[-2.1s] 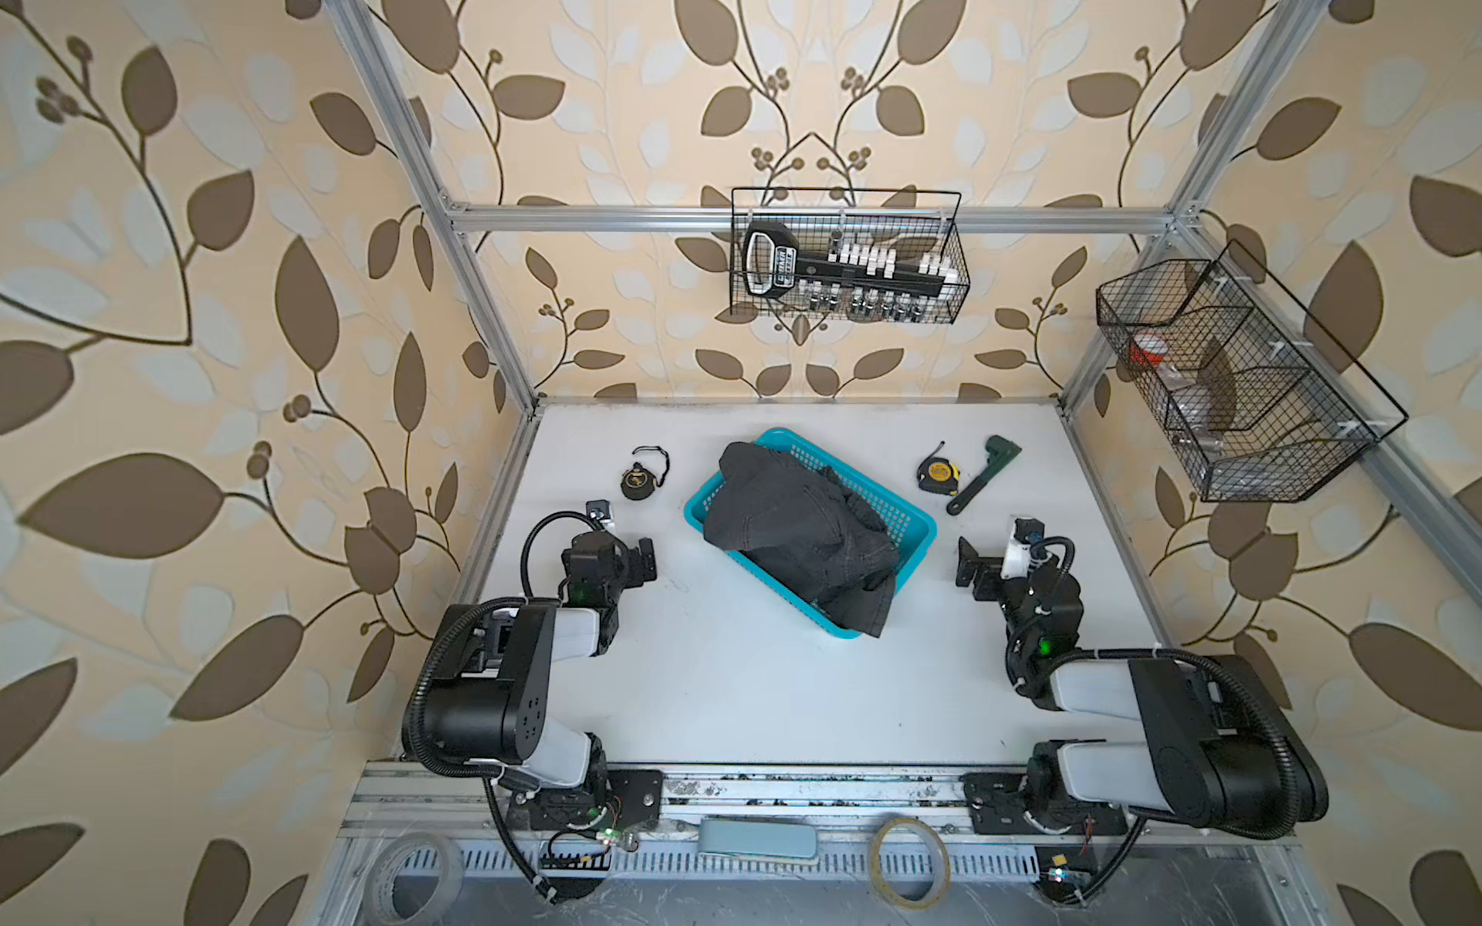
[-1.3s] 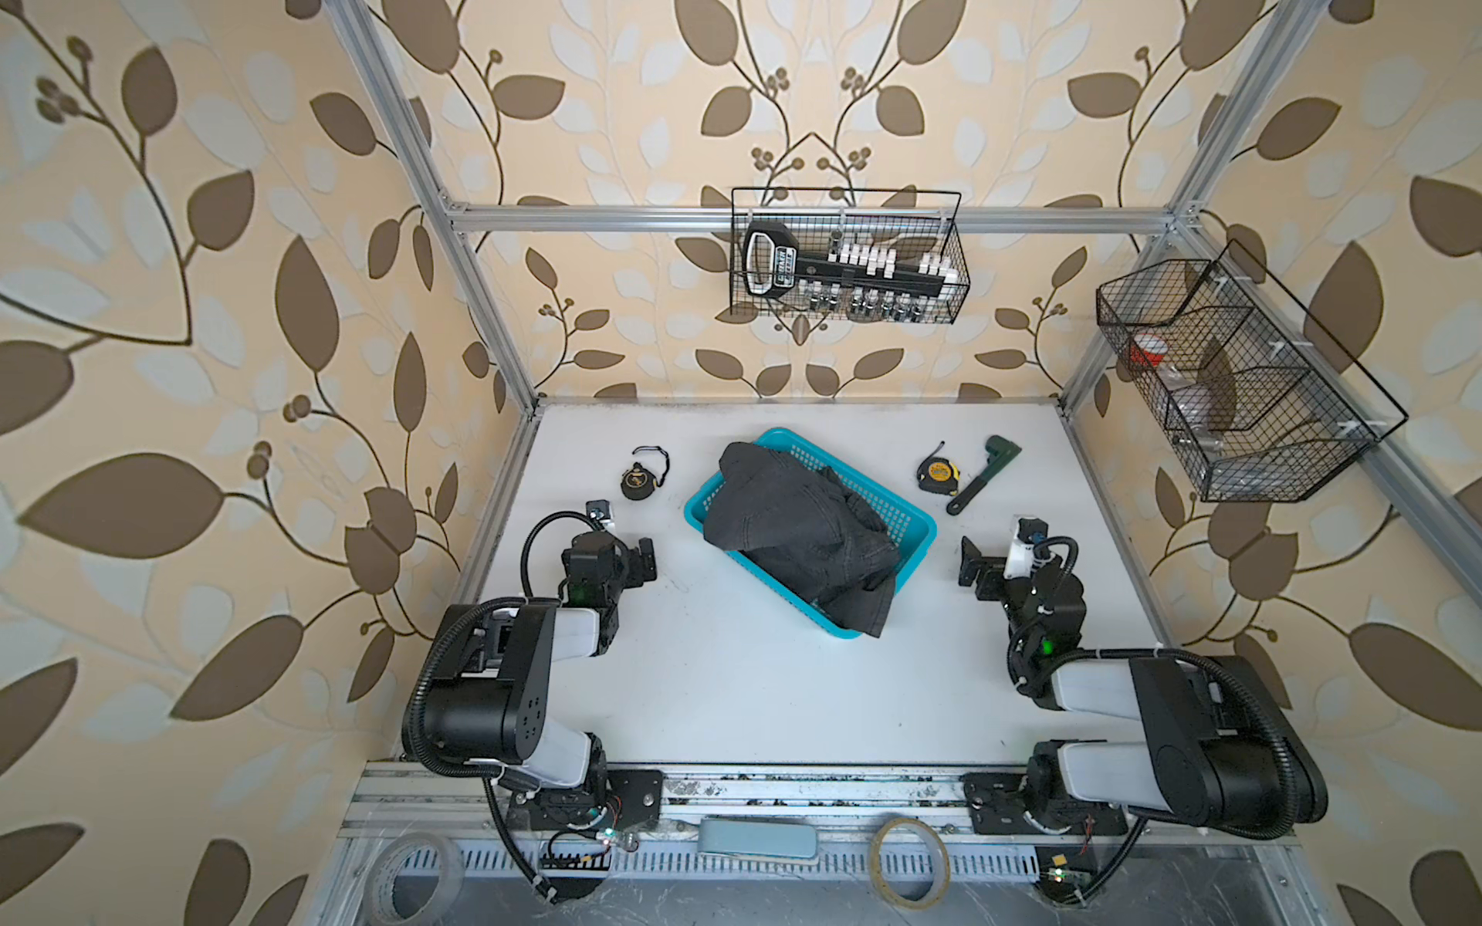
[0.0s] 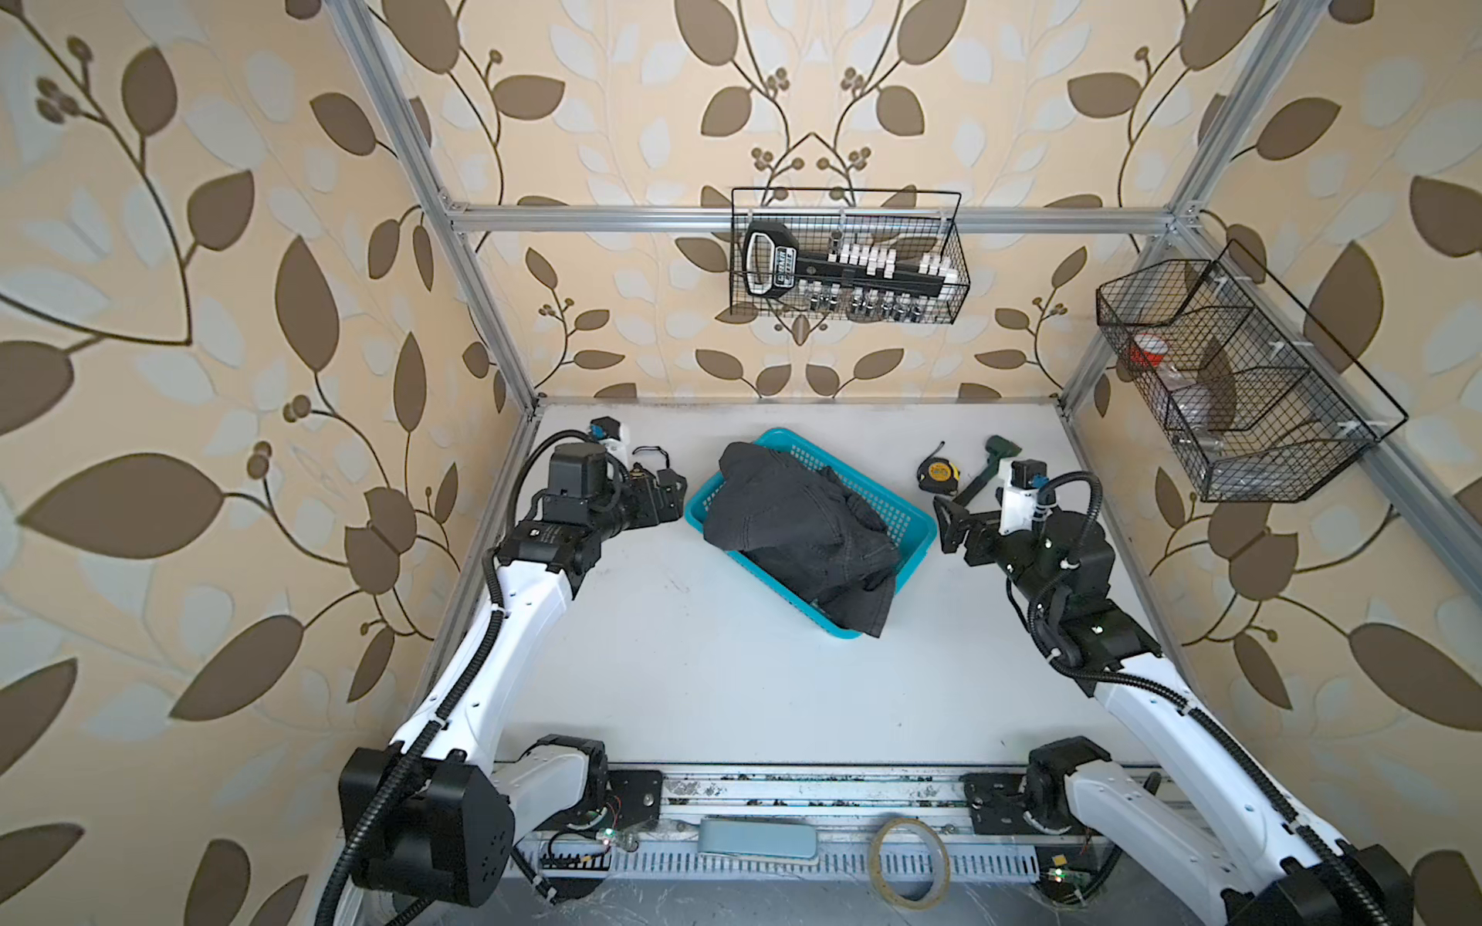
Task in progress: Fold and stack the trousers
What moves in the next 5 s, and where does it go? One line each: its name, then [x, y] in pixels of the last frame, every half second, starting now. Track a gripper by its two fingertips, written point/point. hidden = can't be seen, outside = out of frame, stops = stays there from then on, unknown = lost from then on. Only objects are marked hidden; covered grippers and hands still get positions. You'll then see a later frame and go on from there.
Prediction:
dark grey trousers: [804, 530] [804, 530] [806, 532] [815, 532] [804, 510] [791, 492] [748, 498] [699, 489] [700, 509] [713, 529] [713, 530]
teal plastic basket: [811, 530] [811, 530] [811, 530] [811, 530] [811, 530] [811, 530] [811, 523] [818, 491] [822, 466] stops
left gripper: [681, 516]/[683, 475] [765, 533]/[778, 497] [807, 543]/[822, 514] [812, 519]/[820, 507] [794, 469]/[800, 462] [748, 432]/[753, 425] [653, 444]/[655, 435] [605, 482]/[608, 473] [615, 544]/[621, 536] [669, 548]/[679, 528] [734, 499]/[747, 462]
right gripper: [942, 551]/[935, 498] [916, 588]/[905, 544] [914, 589]/[905, 546] [921, 583]/[911, 547] [915, 570]/[914, 547] [910, 551]/[913, 540] [911, 515]/[914, 506] [905, 471]/[907, 462] [902, 443]/[902, 433] [902, 441]/[903, 422] [902, 457]/[906, 422]

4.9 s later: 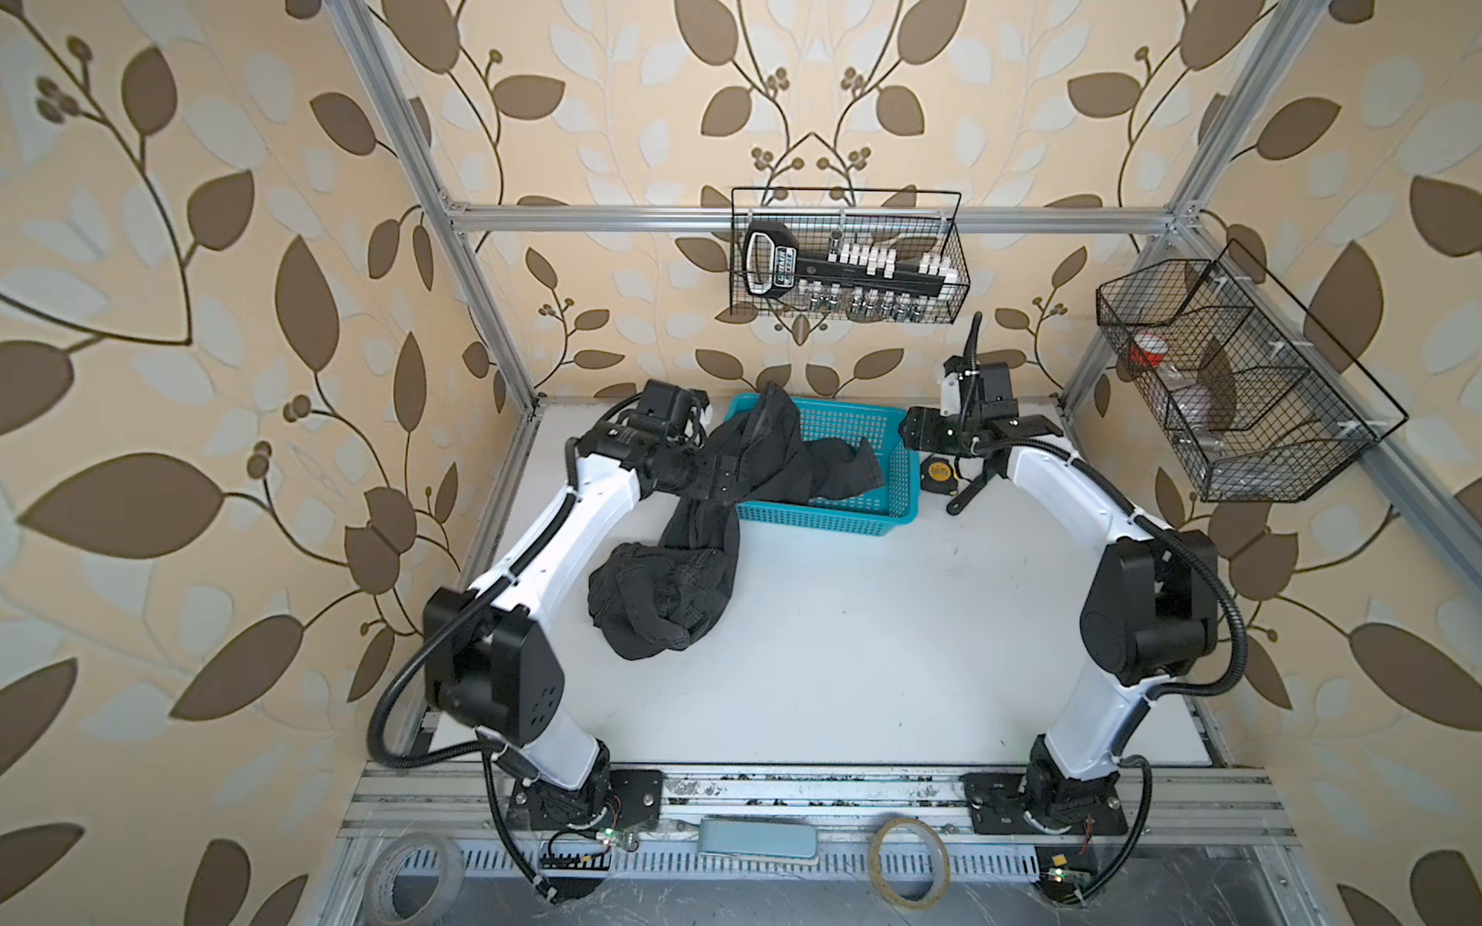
dark grey trousers: [713, 530] [713, 530] [713, 530] [712, 530] [707, 534] [702, 550] [706, 556] [707, 554] [715, 540] [739, 529] [786, 606]
teal plastic basket: [820, 461] [820, 461] [820, 461] [823, 457] [829, 442] [829, 431] stops
left gripper: [725, 502]/[736, 463] [771, 485]/[789, 457] [771, 479]/[784, 465] [764, 467]/[771, 460] [725, 476]/[732, 469] [693, 556]/[703, 545] [740, 514]/[758, 478] [747, 506]/[761, 478] [744, 461]/[751, 451] [728, 486]/[733, 477] [814, 612]/[820, 602]
right gripper: [903, 447]/[905, 412] [899, 499]/[909, 464] [893, 507]/[901, 481] [899, 494]/[903, 484] [902, 473]/[904, 464] [906, 456]/[908, 444] [908, 459]/[911, 428] [910, 477]/[915, 443] [893, 496]/[902, 468] [883, 491]/[890, 472] [880, 478]/[889, 455]

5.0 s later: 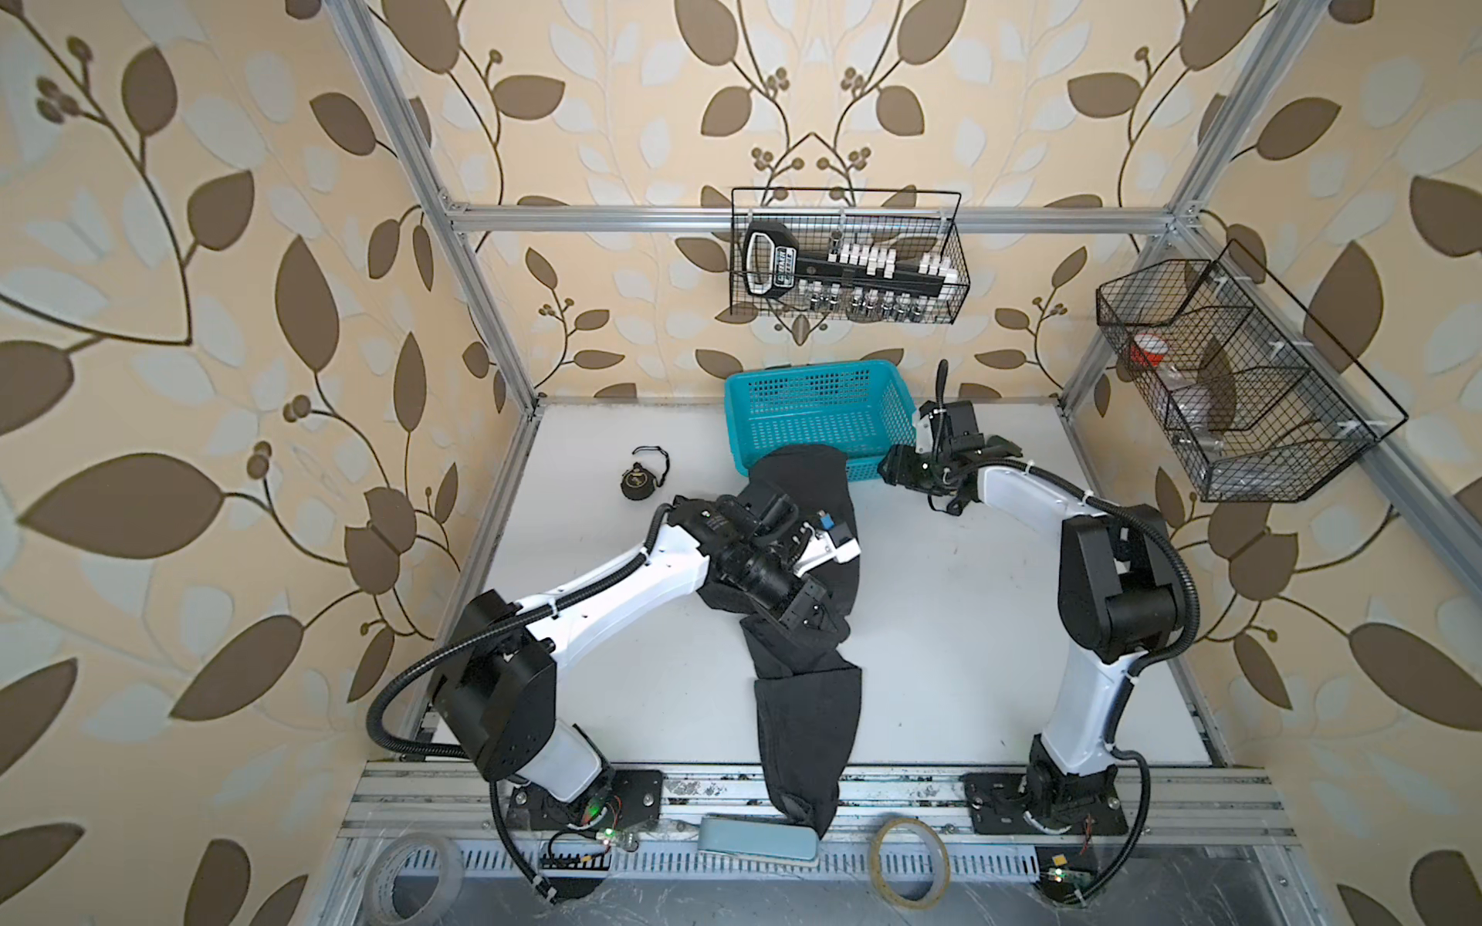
left gripper: [820, 620]/[827, 611] [787, 608]/[808, 585] [721, 540]/[746, 503] [701, 523]/[721, 489] [690, 519]/[703, 496] [680, 519]/[687, 510] [651, 513]/[658, 504] [624, 517]/[631, 508] [614, 505]/[621, 496] [621, 518]/[628, 511] [623, 544]/[637, 536]
right gripper: [880, 477]/[889, 454] [841, 508]/[842, 472] [810, 522]/[814, 489] [810, 525]/[815, 504] [830, 519]/[834, 507] [874, 512]/[876, 503] [958, 580]/[961, 571] [1003, 593]/[1006, 583] [1049, 557]/[1053, 548] [1044, 586]/[1048, 577] [1035, 626]/[1040, 612]

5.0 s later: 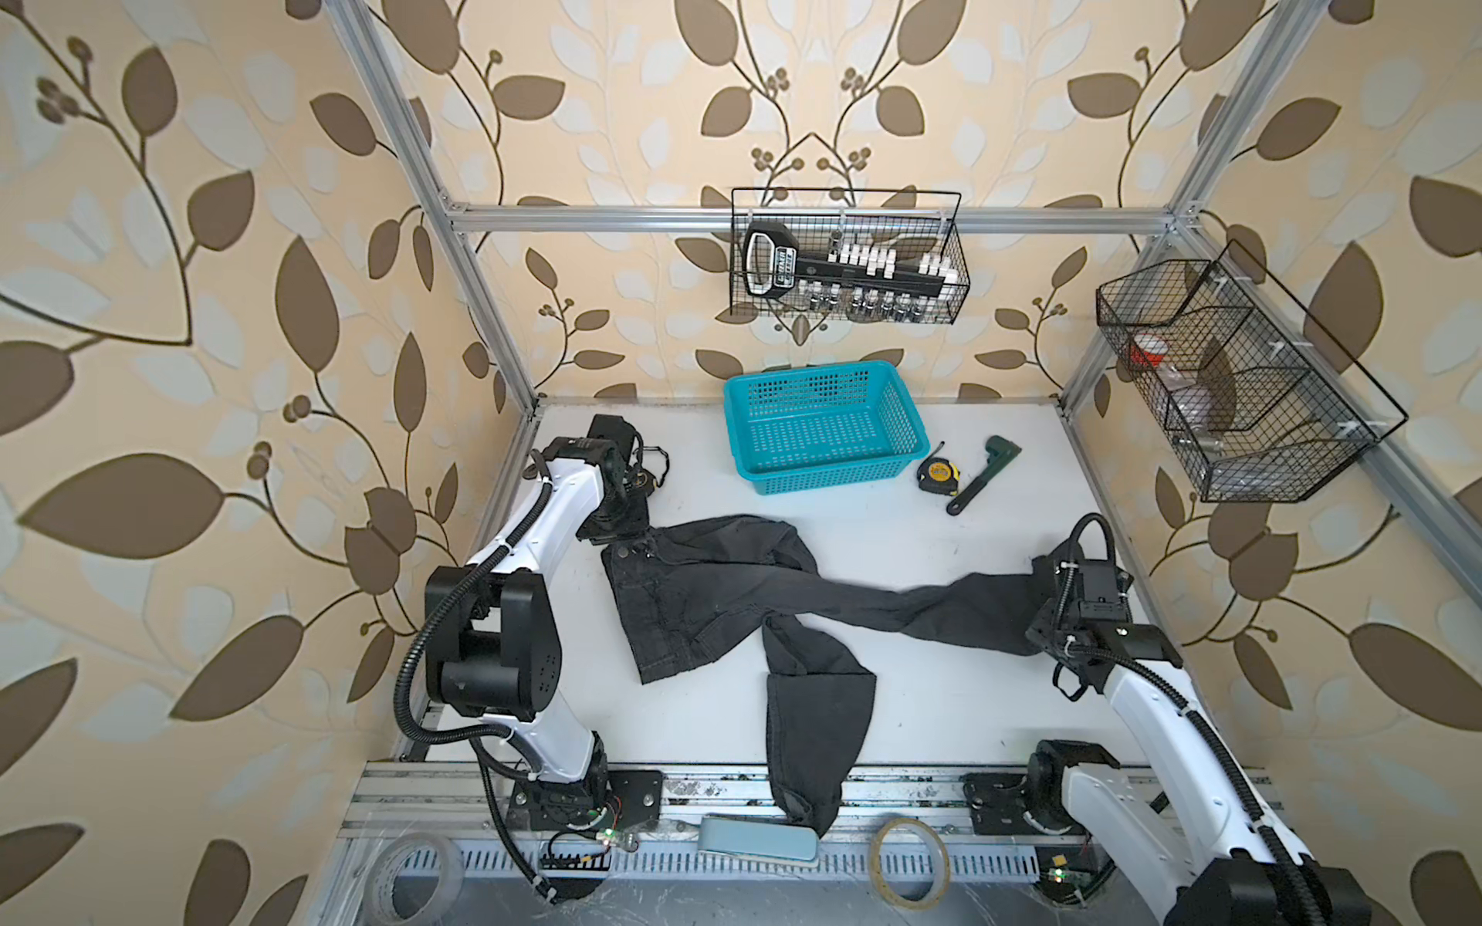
dark grey trousers: [792, 616] [800, 616] [806, 617] [811, 618] [811, 618] [843, 595] [845, 539] stops
left gripper: [627, 542]/[637, 535] [585, 581]/[642, 554] [600, 632]/[646, 594] [611, 669]/[645, 626] [611, 648]/[627, 632] [623, 560]/[632, 549] [639, 458]/[646, 447] [647, 441]/[653, 431] [655, 424]/[660, 414] stops
right gripper: [1035, 630]/[1040, 618] [1007, 601]/[1018, 566] [918, 648]/[926, 613] [848, 684]/[853, 654] [852, 681]/[857, 669] [901, 616]/[903, 607] [975, 565]/[977, 556] [968, 559]/[969, 542] [961, 553]/[961, 528] [900, 565]/[895, 543] [879, 553]/[866, 529]

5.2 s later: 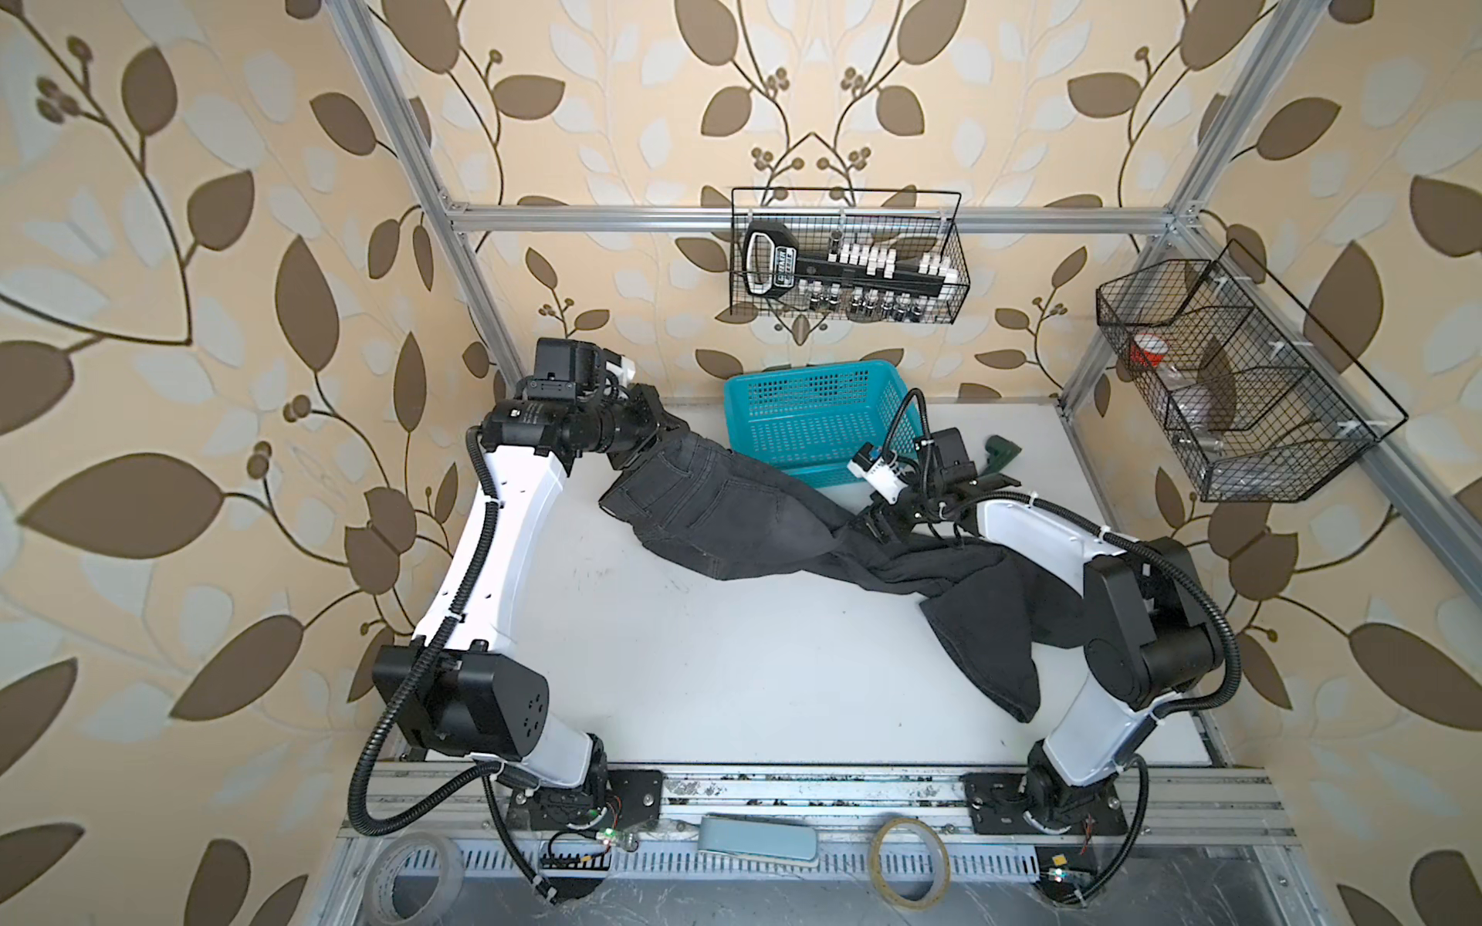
dark grey trousers: [848, 542] [848, 542] [848, 543] [844, 537] [839, 526] [835, 563] [831, 617] [797, 632] [776, 637] stops
left gripper: [658, 431]/[662, 421] [658, 431]/[662, 421] [658, 432]/[662, 423] [658, 430]/[662, 421] [658, 425]/[662, 415] [641, 462]/[647, 452] [602, 543]/[609, 534] [562, 611]/[581, 588] [575, 630]/[616, 588] [638, 616]/[685, 578] [659, 622]/[709, 593]
right gripper: [882, 542]/[864, 516] [885, 538]/[868, 514] [883, 543]/[873, 528] [890, 530]/[886, 521] [907, 503]/[904, 494] [867, 606]/[866, 595] [817, 693]/[819, 681] [828, 690]/[829, 666] [898, 647]/[895, 610] [971, 614]/[974, 579] [1026, 632]/[1043, 597]

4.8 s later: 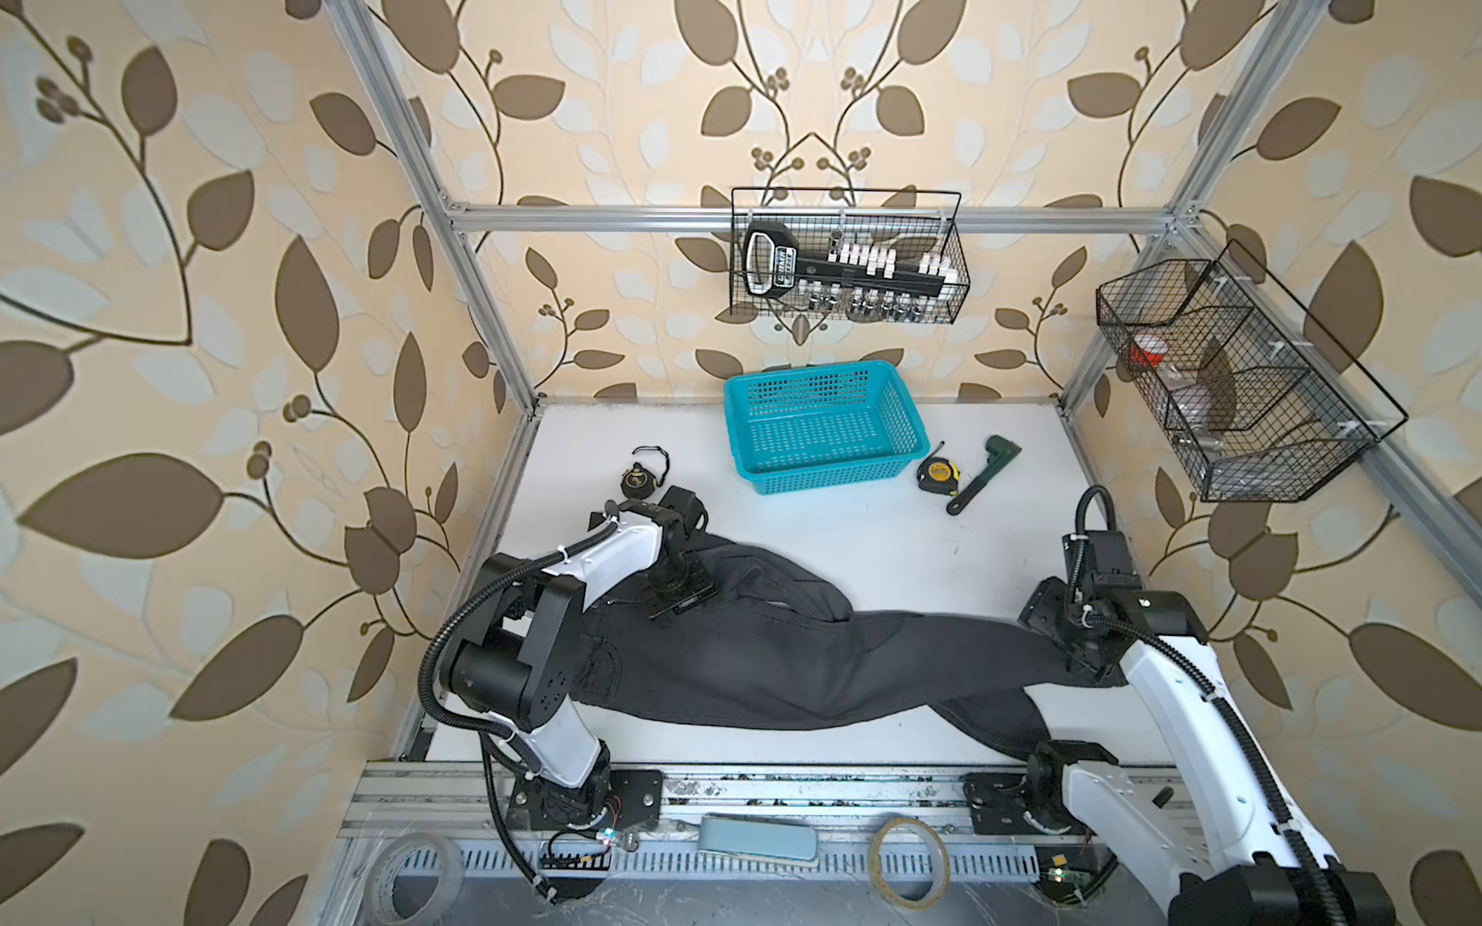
dark grey trousers: [780, 641] [780, 641] [771, 639] [766, 632] [762, 634] [758, 635] [753, 632] [747, 610] [757, 613] [766, 616] [775, 627]
left gripper: [665, 620]/[711, 588] [651, 625]/[706, 600] [630, 620]/[690, 593] [755, 526]/[762, 484] [773, 535]/[782, 506] [791, 545]/[802, 528] [799, 535]/[811, 528] [764, 476]/[771, 466] [762, 478]/[769, 469] [766, 481]/[773, 472] [784, 527]/[791, 518]
right gripper: [1021, 625]/[1040, 586] [1033, 644]/[1049, 613] [1012, 648]/[1019, 639] [1007, 590]/[1012, 581] [1005, 598]/[1009, 589] [1002, 605]/[1007, 596] [1003, 609]/[1007, 600] [1025, 613]/[1030, 603] [1042, 643]/[1044, 627] [1045, 632]/[1037, 601] [1057, 645]/[1046, 611]

